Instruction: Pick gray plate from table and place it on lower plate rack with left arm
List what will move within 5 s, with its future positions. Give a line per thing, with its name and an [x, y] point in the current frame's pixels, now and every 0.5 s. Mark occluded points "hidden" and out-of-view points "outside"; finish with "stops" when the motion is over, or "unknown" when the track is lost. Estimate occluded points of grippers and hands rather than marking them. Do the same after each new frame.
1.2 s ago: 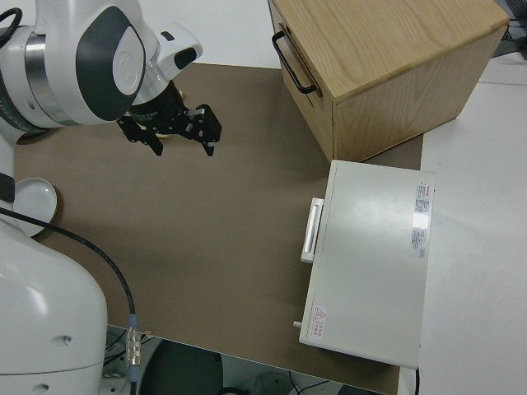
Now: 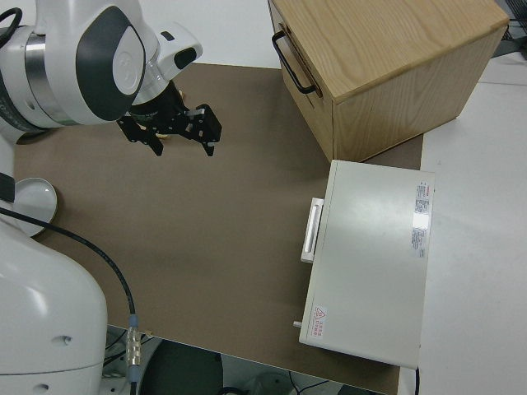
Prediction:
gray plate: [29, 208] [29, 208] [29, 208] [29, 208] [29, 201] [20, 186] [2, 177] hidden hidden hidden hidden

